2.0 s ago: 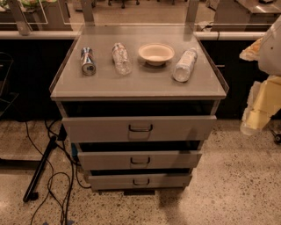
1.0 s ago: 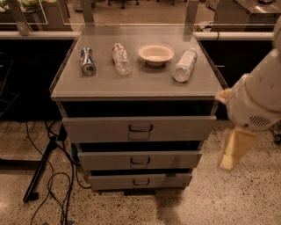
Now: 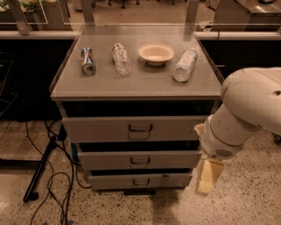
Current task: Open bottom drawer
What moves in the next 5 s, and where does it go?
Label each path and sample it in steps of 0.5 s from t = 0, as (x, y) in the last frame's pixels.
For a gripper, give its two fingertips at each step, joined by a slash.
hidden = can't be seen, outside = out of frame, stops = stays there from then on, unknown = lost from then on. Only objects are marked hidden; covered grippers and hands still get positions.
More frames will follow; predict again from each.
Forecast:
robot gripper with yellow fingers: (195, 128)/(202, 193) (189, 134)/(193, 197) (186, 140)/(189, 200) (175, 155)/(179, 210) (164, 167)/(167, 218) (163, 175)/(166, 223) (159, 183)/(160, 223) (155, 188)/(157, 223) (152, 193)/(153, 223) (155, 193)/(152, 223) (157, 192)/(151, 223)

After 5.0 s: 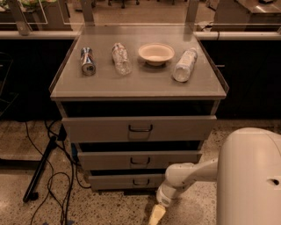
robot gripper with yellow fingers: (157, 192)/(151, 223) (156, 189)/(149, 223) (155, 184)/(147, 218) (154, 183)/(146, 216) (154, 184)/(146, 218) (154, 180)/(145, 212) (152, 177)/(144, 207) (151, 177)/(143, 207) (152, 175)/(144, 204) (153, 173)/(144, 201) (153, 173)/(144, 201)

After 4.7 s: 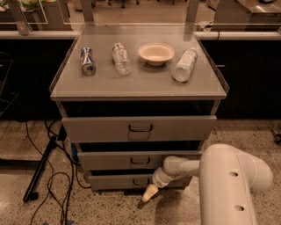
gray drawer with black handle: (140, 169) (140, 169) (140, 172) (140, 176) (140, 181) (140, 181) (140, 181) (140, 181) (140, 183) (141, 185) (141, 186)
robot gripper with yellow fingers: (154, 173)/(144, 201) (152, 173)/(143, 201) (153, 176)/(145, 205) (155, 180)/(148, 210) (157, 184)/(151, 215) (152, 178)/(145, 208) (154, 182)/(148, 211) (158, 186)/(153, 216) (160, 189)/(156, 219) (160, 190)/(157, 221) (159, 191)/(157, 222)

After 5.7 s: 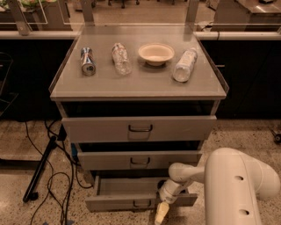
gray drawer with black handle: (141, 187) (141, 188) (141, 192) (141, 192) (141, 192) (141, 192) (141, 192) (141, 195) (141, 200) stops
robot gripper with yellow fingers: (159, 192)/(157, 223) (161, 193)/(162, 223) (172, 203)/(180, 223) (170, 198)/(175, 223) (166, 192)/(169, 223) (163, 193)/(165, 223) (162, 196)/(165, 223) (166, 202)/(172, 223) (174, 215)/(187, 223) (178, 209)/(190, 223) (183, 203)/(193, 223)

